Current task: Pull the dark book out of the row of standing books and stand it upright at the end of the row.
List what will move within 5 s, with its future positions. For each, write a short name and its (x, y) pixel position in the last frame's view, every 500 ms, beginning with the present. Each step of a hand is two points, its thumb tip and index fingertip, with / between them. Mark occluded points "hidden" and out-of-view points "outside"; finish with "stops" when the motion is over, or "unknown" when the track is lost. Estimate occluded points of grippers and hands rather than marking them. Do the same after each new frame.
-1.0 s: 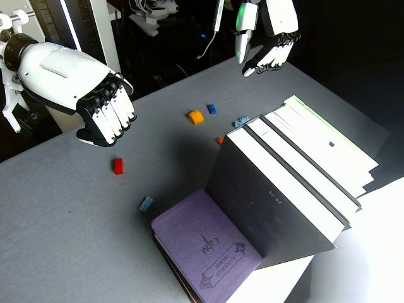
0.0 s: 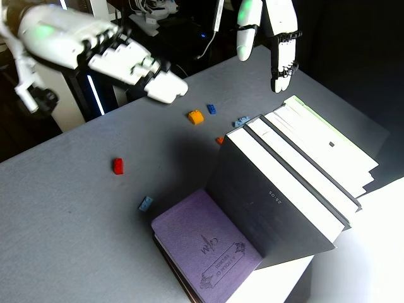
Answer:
dark hardcover book: (280, 187) (280, 187) (280, 187) (278, 185) (274, 179) (270, 174) (257, 158) (239, 141) (228, 135) (223, 136) (220, 144)
left white robot hand: (129, 85)/(174, 96) (162, 57)/(202, 87) (199, 62)/(242, 102) (220, 61)/(265, 106) (211, 65)/(253, 108) (202, 68)/(242, 110) (187, 61)/(222, 101) (168, 51)/(199, 88) (154, 52)/(183, 86) (147, 63)/(174, 95) (141, 81)/(167, 112)

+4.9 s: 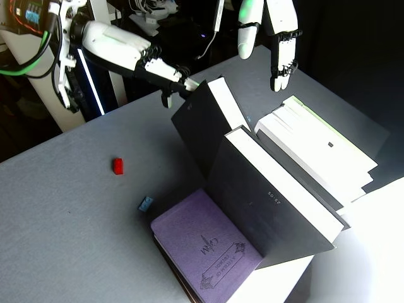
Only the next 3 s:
dark hardcover book: (220, 141) (221, 156) (221, 165) stops
left white robot hand: (142, 76)/(168, 107) (139, 100)/(163, 129) (130, 95)/(154, 125) (117, 93)/(141, 122) (99, 113)/(131, 124) (80, 133)/(120, 125) (69, 145)/(114, 126)
right white robot hand: (244, 59)/(276, 92) (244, 58)/(276, 91) (244, 59)/(276, 91) (244, 59)/(277, 91) (244, 59)/(267, 87) (244, 59)/(258, 84) (244, 59)/(252, 81)

